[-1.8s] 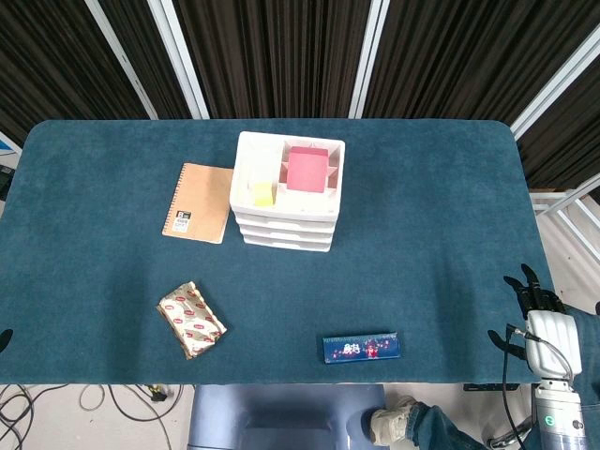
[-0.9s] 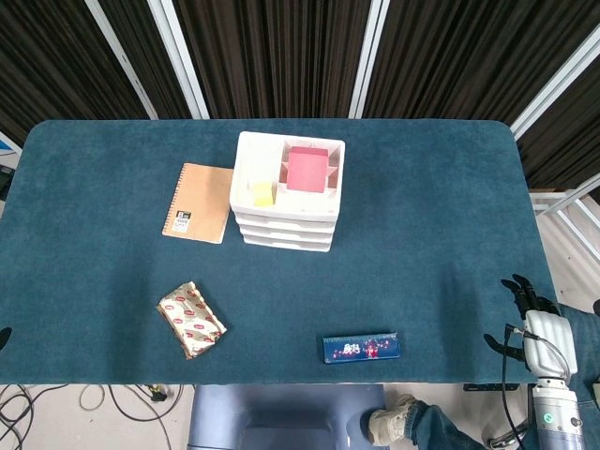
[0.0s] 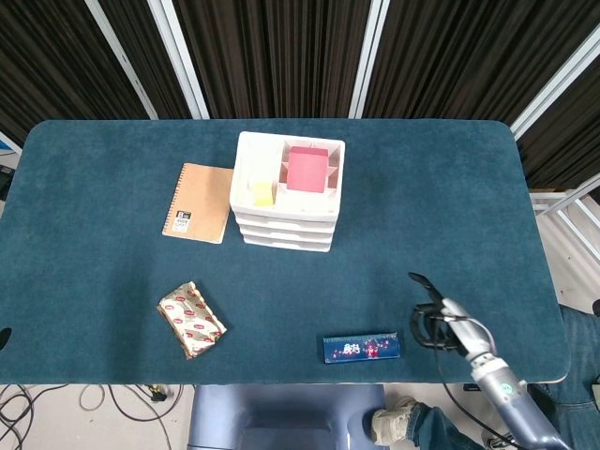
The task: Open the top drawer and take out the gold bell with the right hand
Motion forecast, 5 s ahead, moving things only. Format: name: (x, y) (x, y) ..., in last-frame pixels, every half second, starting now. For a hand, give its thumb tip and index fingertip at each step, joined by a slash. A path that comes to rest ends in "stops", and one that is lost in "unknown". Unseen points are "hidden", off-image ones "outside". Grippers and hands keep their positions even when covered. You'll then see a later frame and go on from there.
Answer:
right robot hand: (413, 321)/(410, 274) (356, 304)/(348, 262) (317, 290)/(307, 252) (299, 278)/(291, 240) (289, 270)/(283, 232) (282, 267)/(278, 230) (282, 263)/(277, 229) (281, 260)/(277, 226) (281, 258)/(277, 223) (275, 258)/(273, 222) (273, 257)/(270, 222)

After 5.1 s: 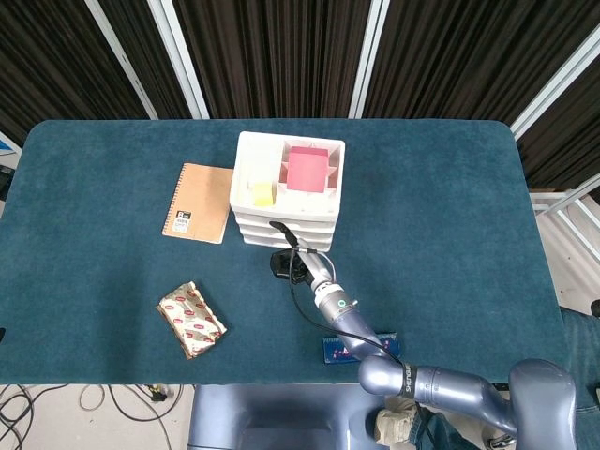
white drawer cabinet: (287, 191) (285, 190) (285, 190) (285, 191) (284, 192) (282, 194) (279, 196) (277, 198) stops
clear plastic drawer: (287, 195) (285, 194) (285, 194) (285, 196) (283, 198) (280, 201) (277, 205) (275, 209) (273, 212) stops
right robot hand: (274, 257)/(270, 222) (271, 255)/(268, 221) (270, 255)/(266, 221) (268, 257)/(266, 222) (265, 260)/(263, 224) (263, 262)/(260, 227) (262, 265)/(257, 230) (261, 269)/(255, 234) (259, 274)/(252, 239) (259, 278)/(250, 243) (263, 281)/(252, 244)

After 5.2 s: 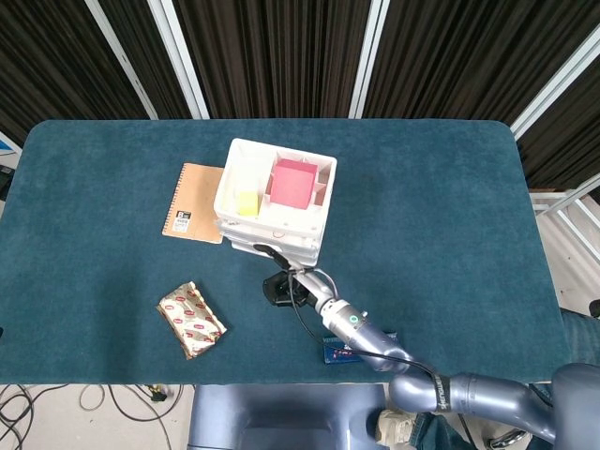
right robot hand: (265, 283)/(254, 246) (296, 279)/(283, 240) (301, 278)/(284, 240) (297, 279)/(278, 243) (297, 278)/(279, 243) (301, 277)/(284, 240) (303, 278)/(286, 241) (301, 278)/(284, 240) (293, 273)/(277, 237) (284, 269)/(269, 235) (277, 268)/(262, 237)

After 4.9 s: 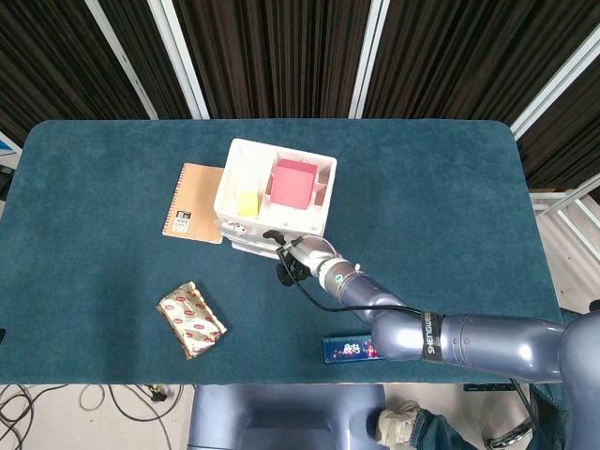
clear plastic drawer: (272, 216) (270, 220) (270, 223) (269, 228) (268, 234) (267, 240) (266, 244) (265, 247) (265, 251) (264, 255) (263, 257)
gold bell: hidden hidden (275, 233) (273, 235) (272, 240) (271, 245) (271, 248) (270, 252) (270, 255) (268, 259) (267, 262)
right robot hand: (278, 267)/(263, 235) (273, 272)/(257, 242) (273, 273)/(256, 244) (274, 274)/(255, 249) (273, 280)/(254, 258) (274, 285)/(254, 263) (275, 289)/(255, 268) (273, 292)/(253, 272) (276, 294)/(255, 276) (274, 298)/(253, 280) (272, 300)/(252, 283)

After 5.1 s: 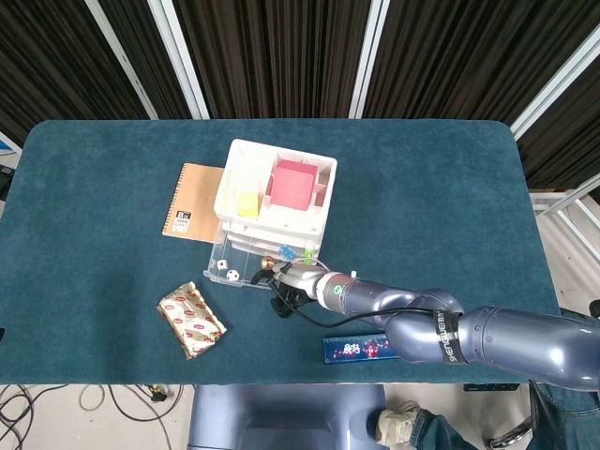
right robot hand: (272, 301)/(252, 283) (272, 303)/(252, 285) (272, 301)/(252, 279) (278, 292)/(259, 249) (285, 273)/(262, 223) (272, 286)/(243, 243) (265, 272)/(231, 233) (264, 272)/(230, 235) (262, 275)/(228, 242) (261, 276)/(228, 249) (262, 274)/(233, 250)

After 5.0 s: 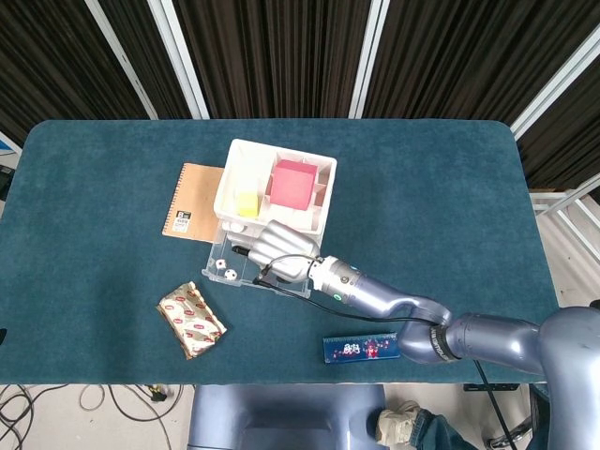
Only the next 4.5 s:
right robot hand: (262, 274)/(233, 250) (263, 273)/(238, 250) (264, 272)/(242, 252) (264, 273)/(243, 256) (265, 272)/(246, 258) (265, 270)/(249, 258) (265, 270)/(250, 259) (264, 270)/(250, 260) stops

